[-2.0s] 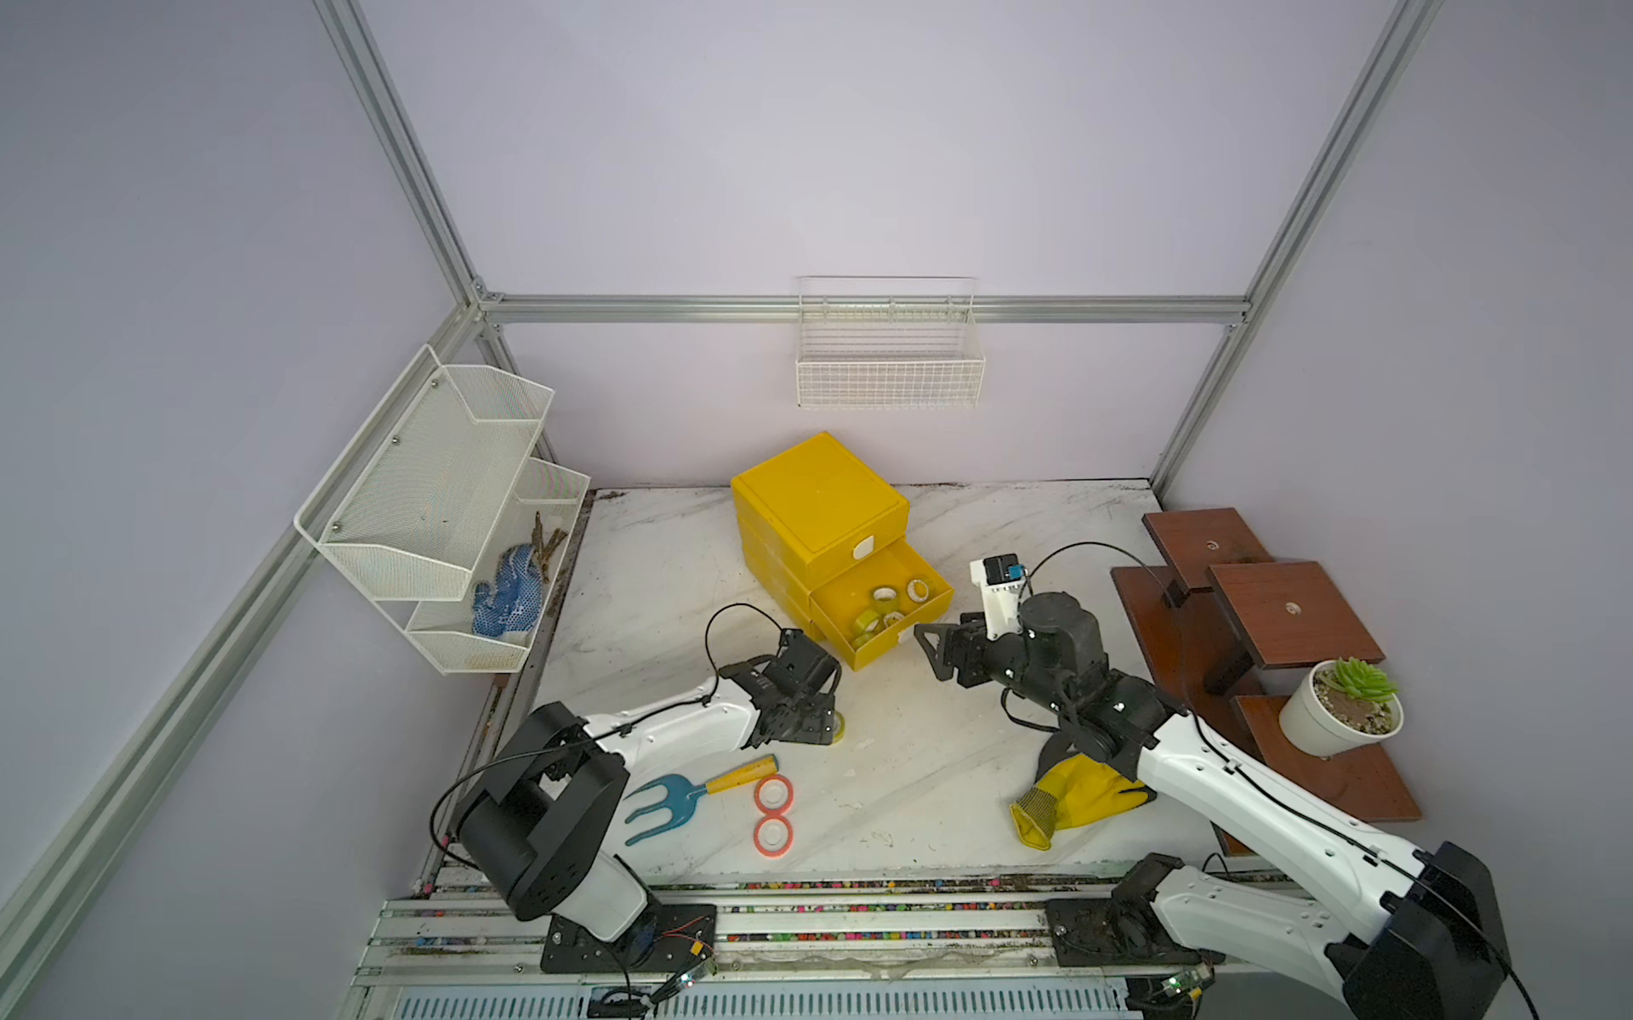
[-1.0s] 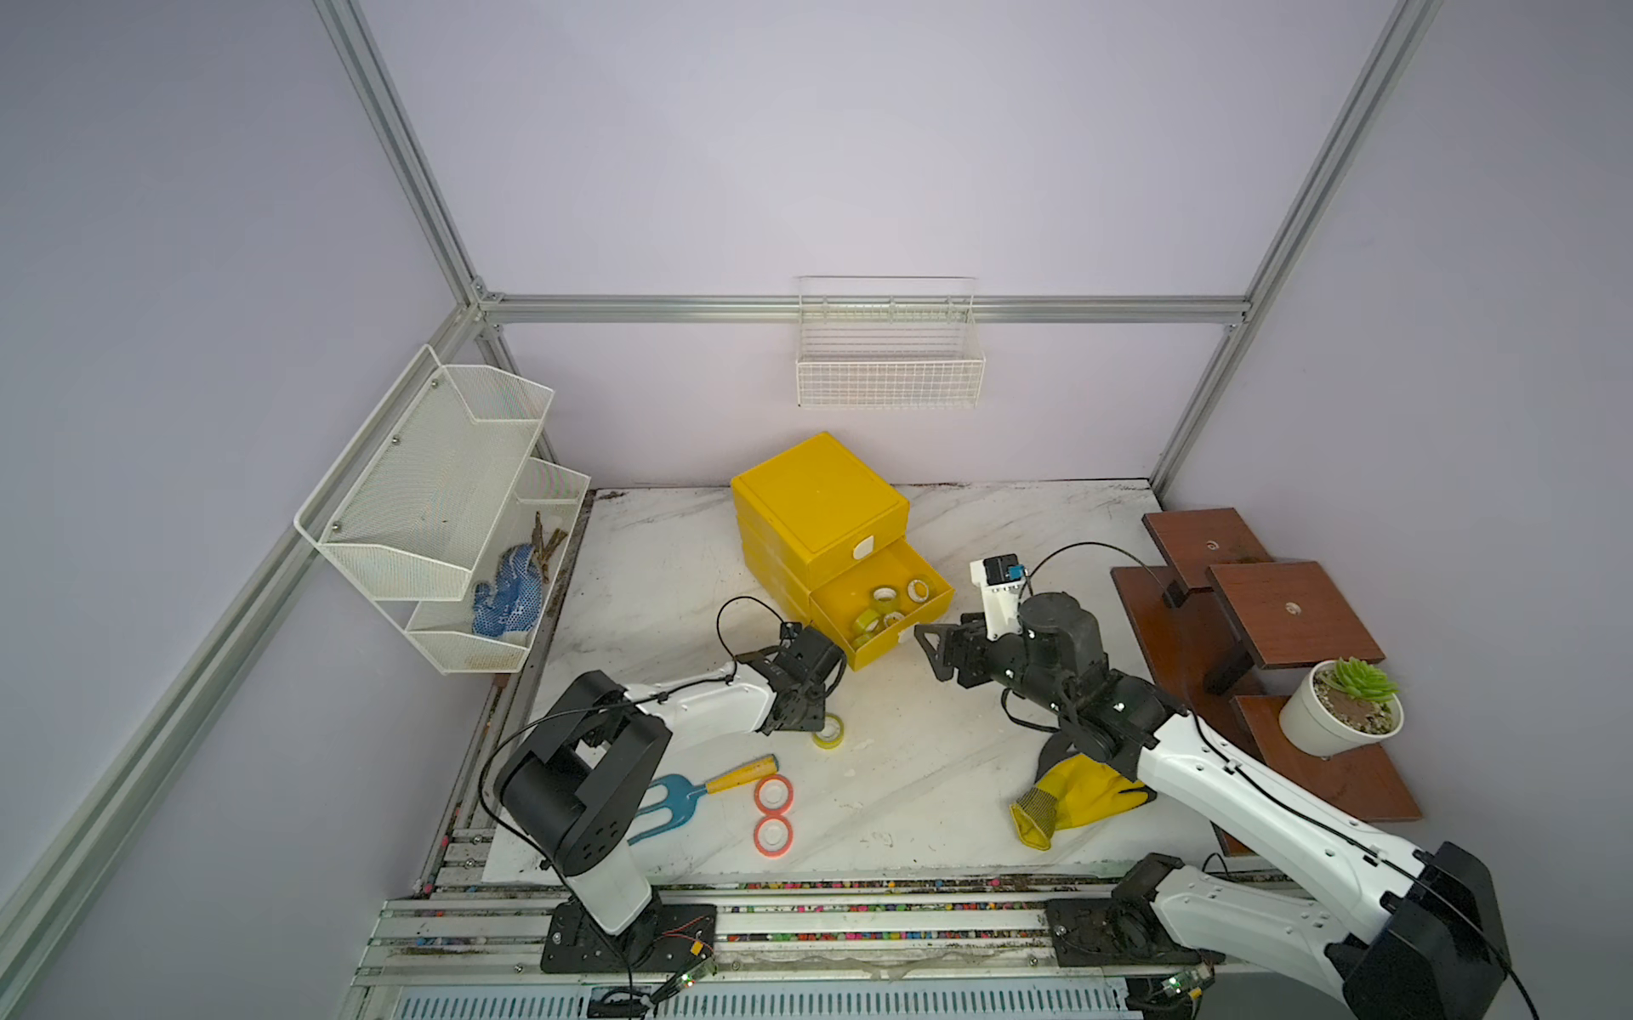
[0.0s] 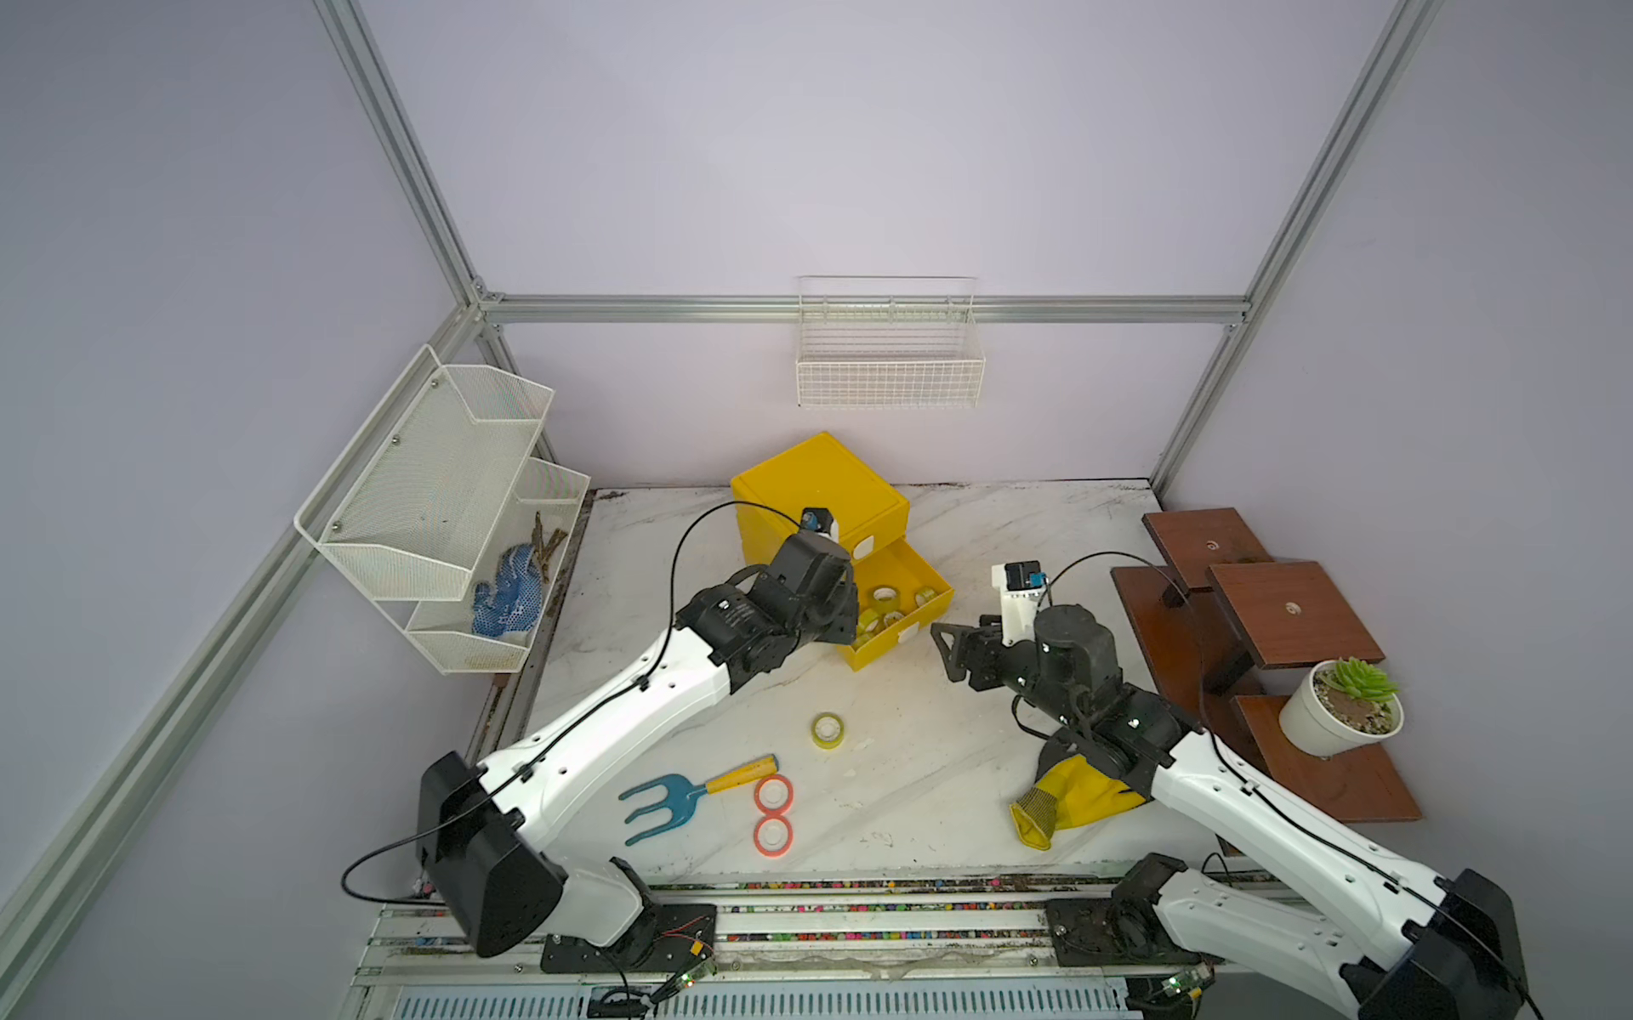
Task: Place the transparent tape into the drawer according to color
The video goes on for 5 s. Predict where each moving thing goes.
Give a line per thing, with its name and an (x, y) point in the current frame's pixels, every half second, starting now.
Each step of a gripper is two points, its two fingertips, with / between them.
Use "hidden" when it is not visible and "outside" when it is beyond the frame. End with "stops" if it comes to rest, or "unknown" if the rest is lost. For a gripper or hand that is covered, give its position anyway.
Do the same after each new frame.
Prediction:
yellow tape roll: (827, 729) (827, 729) (827, 729) (827, 729) hidden hidden hidden (811, 717) (873, 614) hidden hidden
robot's left gripper: (825, 598)/(855, 601) (890, 589)/(918, 595) (880, 584)/(936, 595) (815, 586)/(887, 601) (706, 648)/(782, 652) (693, 653)/(769, 655) (690, 654)/(767, 654) (690, 660)/(766, 661) stops
robot's right gripper: (935, 627)/(980, 620) (965, 631)/(1013, 627) (958, 639)/(1007, 634) (921, 670)/(965, 658) (830, 744)/(870, 715) (810, 746)/(848, 719) (814, 742)/(839, 723) (799, 725)/(823, 706) (861, 617)/(888, 606) (875, 588)/(908, 582) (866, 578)/(917, 569)

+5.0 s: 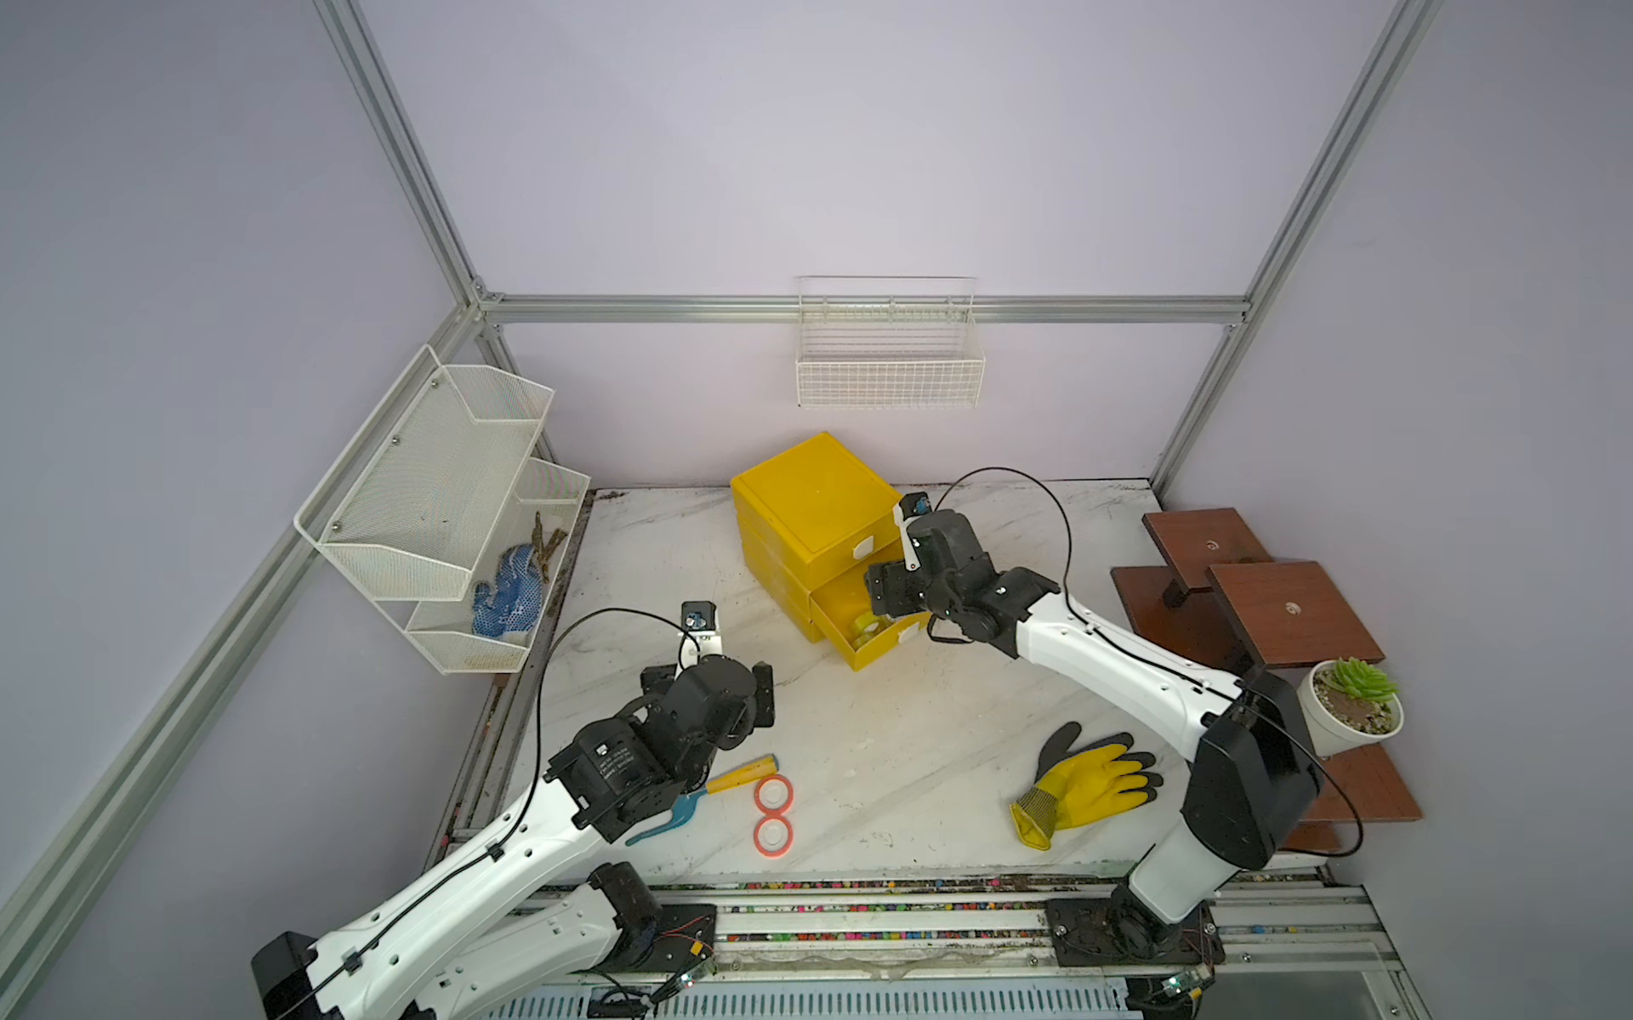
yellow middle drawer: (883, 607) (883, 607) (883, 607) (878, 604) (843, 572) (829, 558) stops
yellow bottom drawer: hidden hidden hidden hidden (832, 589) (832, 589) (832, 589) (832, 589) (832, 589) (840, 597) (864, 621)
robot's left gripper: (685, 667)/(761, 666) (688, 663)/(764, 662) (728, 559)/(801, 554) (738, 539)/(804, 532) (741, 539)/(807, 531) (746, 538)/(811, 530) stops
robot's right gripper: (867, 578)/(918, 569) (873, 625)/(917, 609) (896, 658)/(925, 651) (885, 639)/(914, 633) (849, 596)/(877, 592) (838, 586)/(869, 584) (862, 597)/(889, 608) (854, 591)/(877, 604) (857, 593)/(876, 606) (866, 608)/(885, 620) (894, 640)/(915, 652)

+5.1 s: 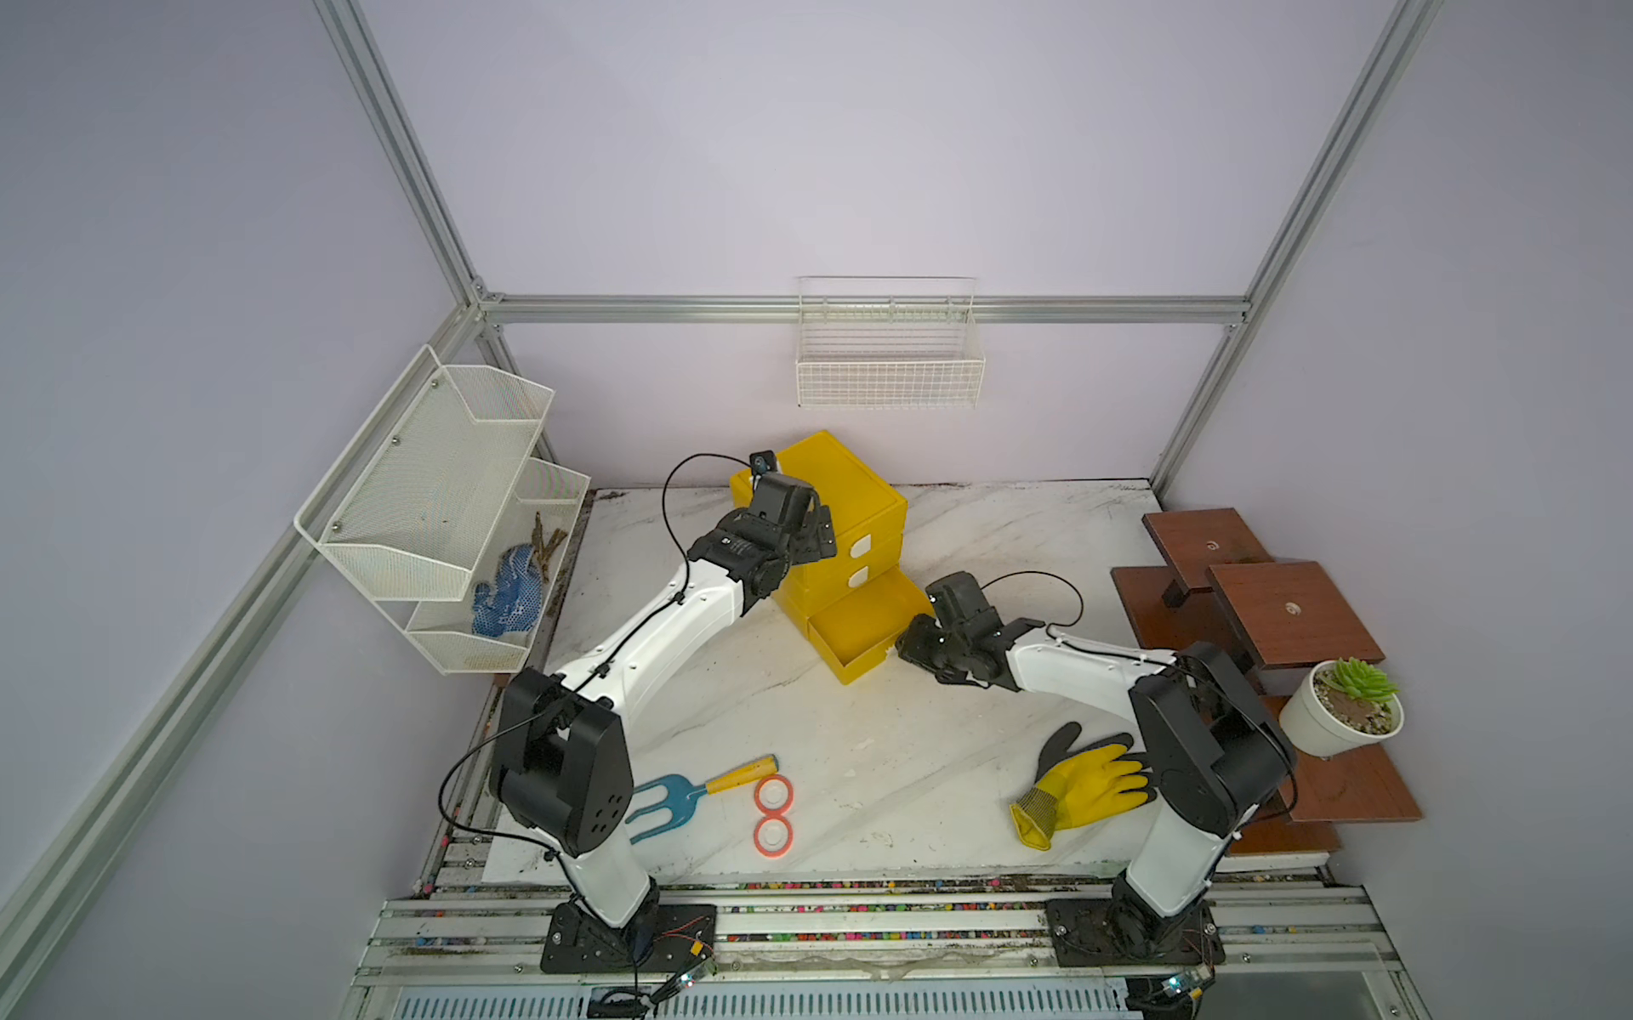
robot's left gripper: (758, 536)/(821, 527) (766, 537)/(830, 529) (722, 561)/(793, 553) (654, 566)/(733, 554) (650, 569)/(730, 558) (645, 574)/(725, 562) (643, 577)/(724, 566) (660, 612)/(736, 604) (678, 635)/(752, 630) (696, 668)/(767, 668) (726, 711)/(796, 720)
robot's right gripper: (897, 644)/(919, 655) (898, 615)/(938, 630) (842, 689)/(882, 676) (784, 804)/(814, 760) (753, 820)/(783, 772) (755, 818)/(783, 773) (781, 803)/(803, 771) (810, 739)/(837, 717) (856, 623)/(887, 614) (864, 608)/(896, 605) (862, 602)/(907, 600)

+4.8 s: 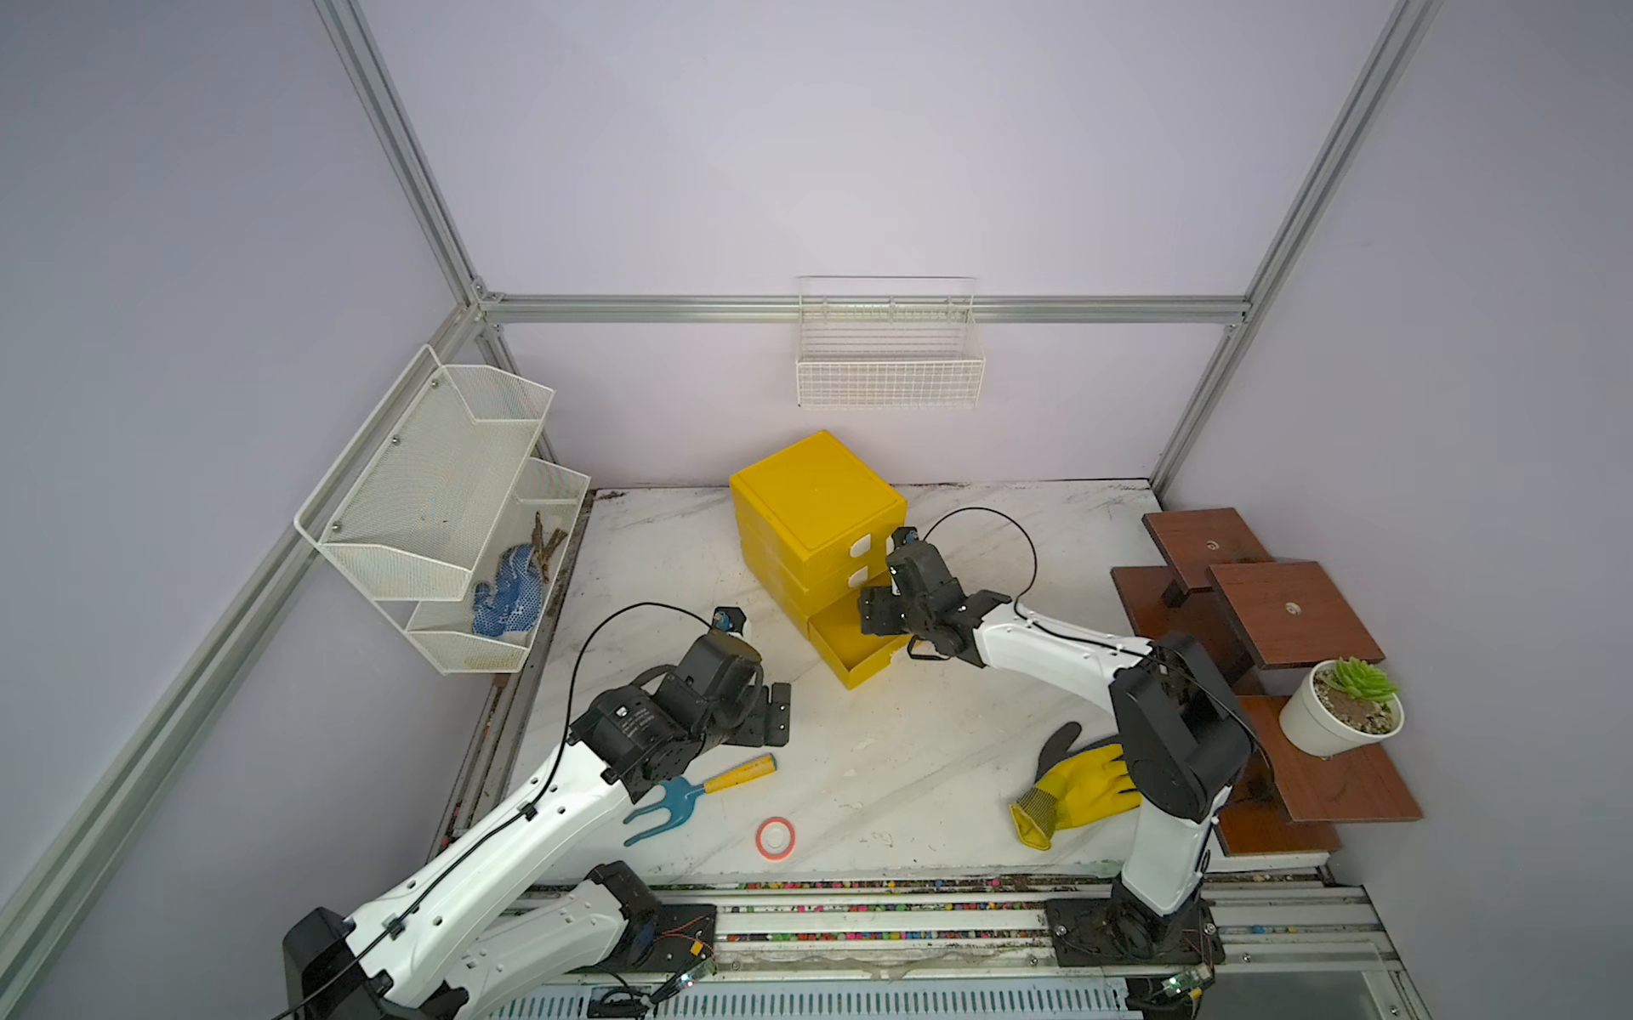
red tape roll: (776, 836) (776, 836) (776, 836) (776, 836) hidden (743, 839) (668, 848) (640, 864) stops
robot's left gripper: (716, 698)/(787, 704) (746, 761)/(813, 782) (747, 818)/(808, 844) (759, 827)/(808, 848) (759, 841)/(799, 857) (769, 829)/(802, 844) (805, 737)/(837, 750) (724, 705)/(799, 715) (637, 640)/(727, 636) (600, 620)/(695, 613) (581, 615)/(679, 609)
robot's right gripper: (858, 603)/(903, 601) (882, 635)/(928, 632) (893, 640)/(940, 637) (899, 633)/(947, 632) (899, 632)/(947, 631) (902, 627)/(951, 626) (926, 622)/(976, 626) (864, 678)/(905, 665) (718, 815)/(741, 767) (676, 872)/(690, 824) (655, 866)/(668, 815)

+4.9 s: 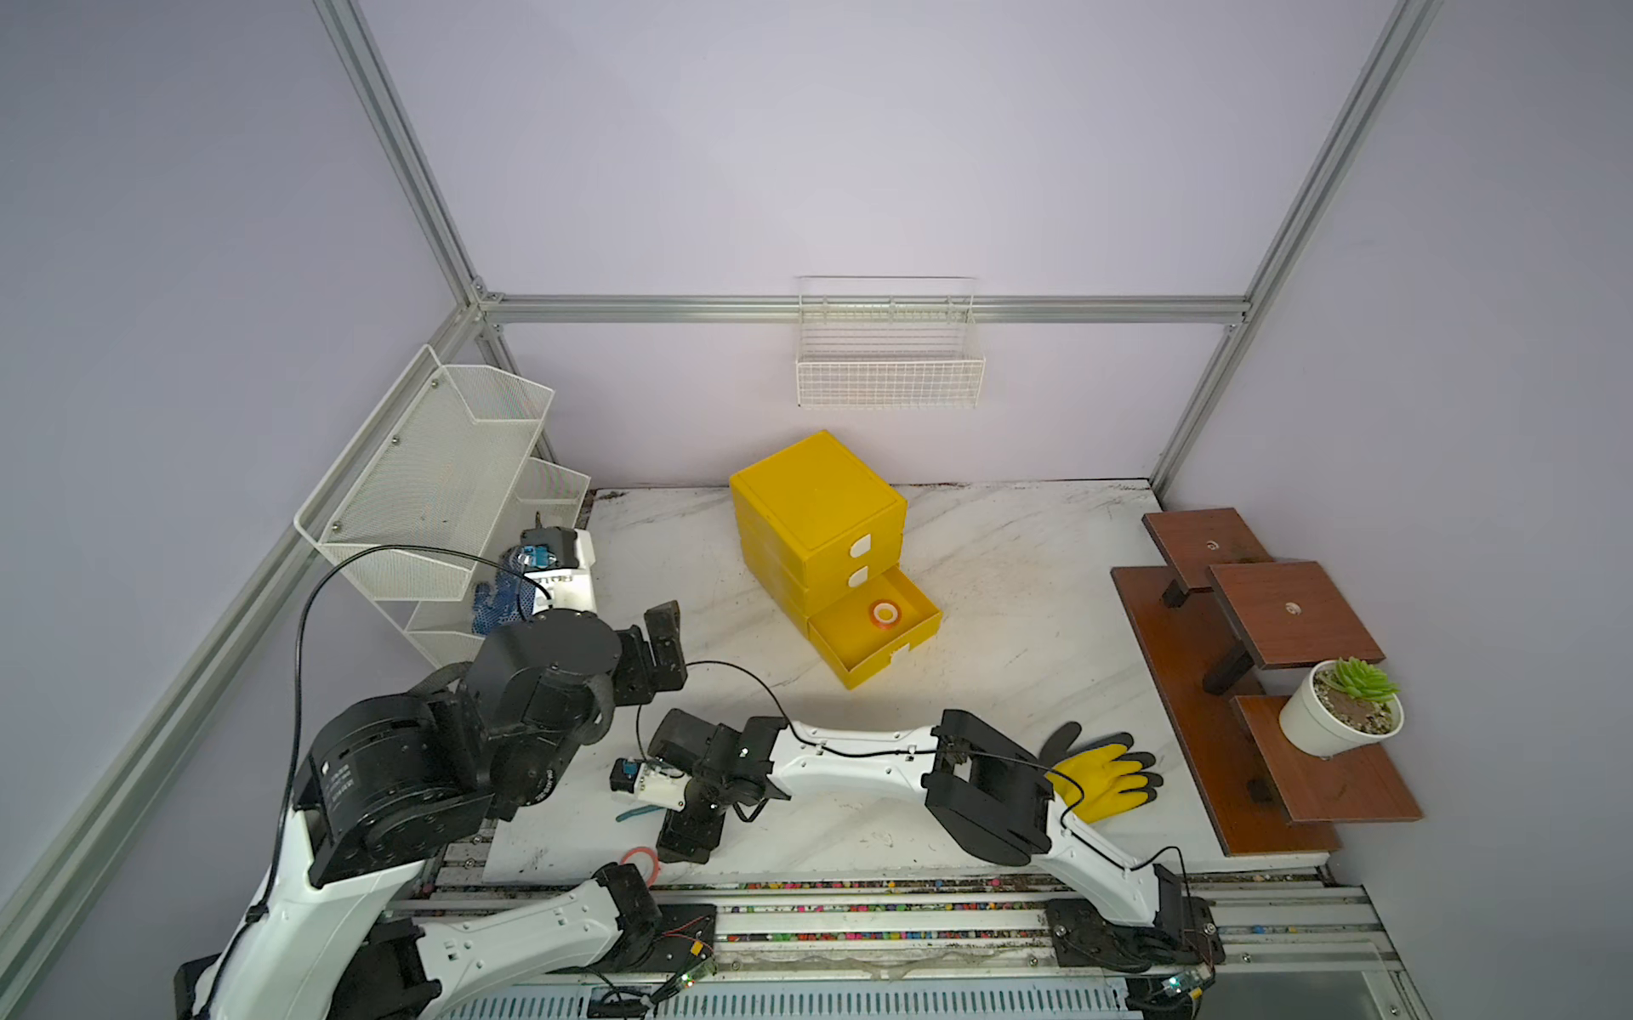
red tape roll: (640, 864) hidden (648, 859) (760, 798) (845, 783) hidden hidden hidden hidden hidden hidden
robot's left gripper: (583, 614)/(681, 607) (576, 616)/(675, 609) (577, 618)/(676, 613) (616, 613)/(711, 616) (665, 616)/(751, 626) (620, 604)/(712, 605) (623, 604)/(714, 608) (616, 606)/(709, 611) (618, 614)/(709, 620) (636, 620)/(723, 628) (693, 580)/(770, 581)
robot's right gripper: (660, 865)/(674, 815) (641, 869)/(654, 815) (640, 863)/(652, 814) (764, 798)/(785, 767) (845, 779)/(876, 752) (832, 785)/(870, 745) (838, 799)/(873, 760) (841, 799)/(867, 770) (828, 781)/(854, 757) (850, 630)/(881, 618) (847, 625)/(893, 612)

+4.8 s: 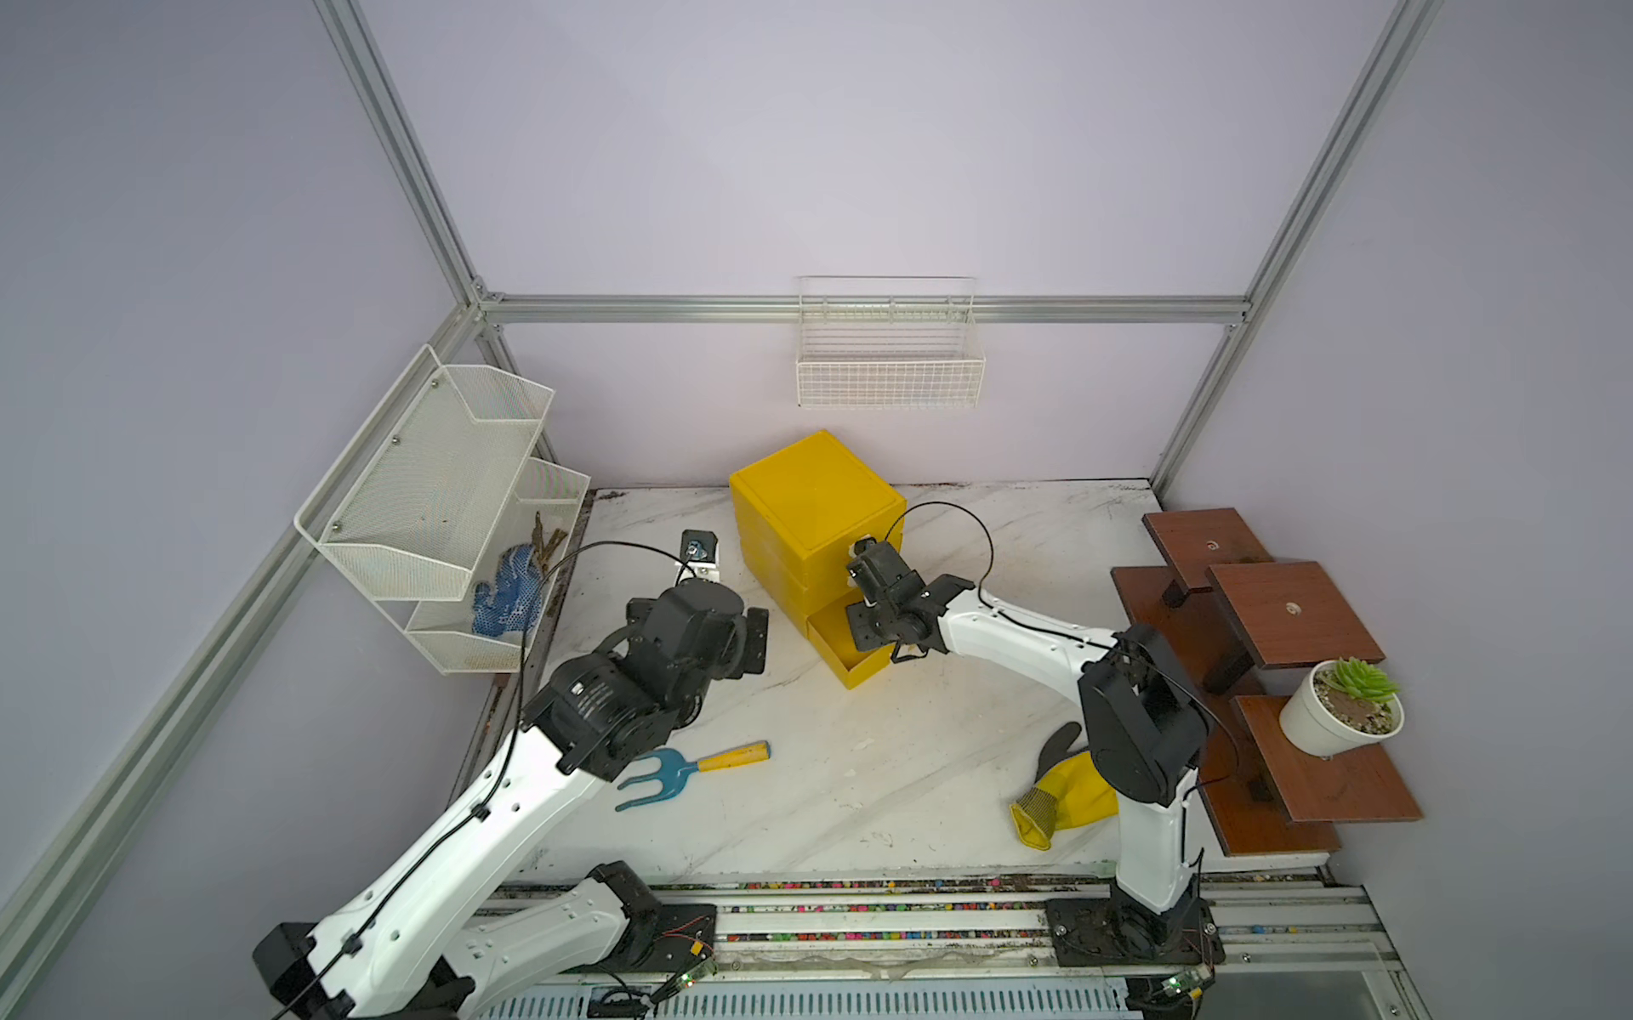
yellow bottom drawer: (873, 627) (873, 627) (873, 627) (856, 613) (837, 594) stops
robot's left gripper: (671, 604)/(753, 611) (722, 532)/(795, 528) (773, 512)/(821, 511) (772, 522)/(819, 523) (773, 523)/(821, 524) (766, 523)/(831, 524) (662, 551)/(738, 543) (614, 617)/(680, 612) (612, 636)/(675, 627) stops
robot's right gripper: (853, 624)/(887, 614) (866, 618)/(909, 610) (914, 658)/(945, 658) (882, 632)/(910, 633) (851, 600)/(875, 603) (860, 604)/(894, 611) (904, 586)/(950, 591) (932, 575)/(986, 584) (944, 578)/(998, 589) (967, 575)/(1028, 587) (1039, 595)/(1107, 604)

